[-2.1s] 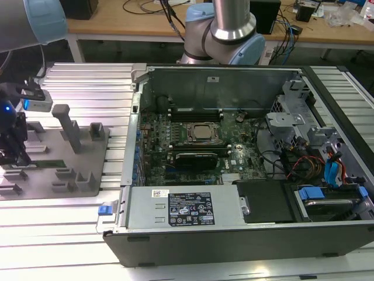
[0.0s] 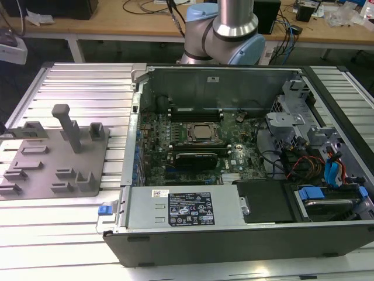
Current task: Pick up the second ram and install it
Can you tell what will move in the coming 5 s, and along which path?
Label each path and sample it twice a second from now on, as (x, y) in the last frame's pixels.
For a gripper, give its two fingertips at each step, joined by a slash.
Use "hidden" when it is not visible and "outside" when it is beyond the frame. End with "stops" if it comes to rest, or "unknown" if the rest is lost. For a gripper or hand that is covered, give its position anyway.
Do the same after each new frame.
green RAM stick: (21, 134) (19, 127) (17, 120) (15, 112) (13, 103) (13, 103) (14, 103) (15, 100) (13, 92) (12, 89) (18, 89)
gripper: (9, 144)/(9, 144) (2, 134)/(2, 134) outside outside outside outside outside outside outside outside outside

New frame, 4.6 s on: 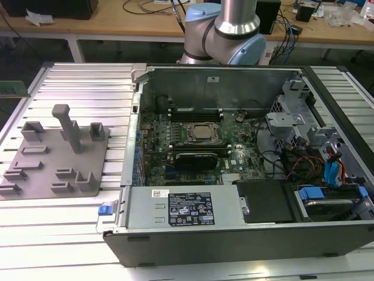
green RAM stick: (12, 89) (19, 89) (23, 89) (26, 88) (26, 87) (26, 86) (26, 85) (26, 84) (28, 84) (31, 84) (37, 84)
gripper: outside outside (12, 102)/(12, 102) (13, 100)/(13, 100) (13, 100)/(13, 100) (13, 99)/(13, 99) (12, 97)/(12, 97) (12, 97)/(12, 97) (15, 96)/(15, 96) (23, 96)/(23, 96) (32, 96)/(32, 96)

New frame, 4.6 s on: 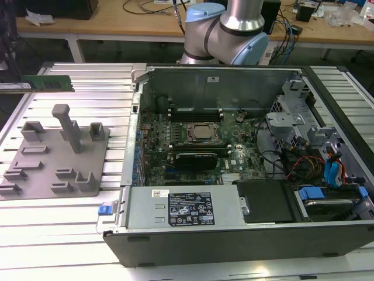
green RAM stick: (32, 84) (38, 84) (43, 84) (49, 84) (56, 84) (66, 84) (76, 84) (89, 84) (98, 84) (107, 84) (119, 84)
gripper: (24, 96)/(24, 96) (34, 96)/(34, 96) (42, 96)/(42, 96) (50, 96)/(50, 96) (57, 96)/(57, 96) (69, 96)/(69, 96) (76, 96)/(76, 96) (87, 96)/(87, 96) (96, 96)/(96, 96) (104, 95)/(104, 95) (115, 95)/(115, 95)

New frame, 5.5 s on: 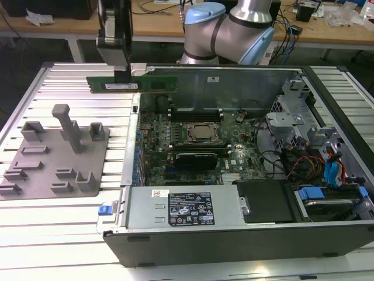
green RAM stick: (133, 84) (150, 88) (168, 93) (186, 97) (201, 101) (202, 107) (202, 110) (203, 113) (202, 113) stops
gripper: (128, 95)/(128, 95) (146, 96)/(146, 96) (162, 98)/(162, 98) (183, 100)/(183, 100) (193, 109)/(193, 109) (194, 114)/(194, 114) (195, 118)/(195, 118) (195, 119)/(195, 119) (194, 119)/(194, 119) stops

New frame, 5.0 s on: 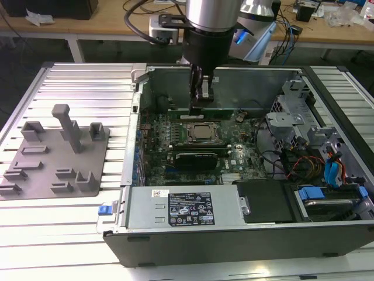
green RAM stick: (200, 116) (200, 117) (199, 117) (198, 119) (198, 122) (198, 125) (198, 125) (198, 125) (198, 125) (198, 132) (198, 136)
gripper: (193, 121)/(193, 121) (192, 122)/(192, 122) (191, 122)/(191, 122) (191, 123)/(191, 123) (191, 124)/(191, 124) (191, 129)/(191, 129) (191, 130)/(191, 130) (191, 130)/(191, 130) (191, 130)/(191, 130) (191, 134)/(191, 134) (191, 141)/(191, 141)

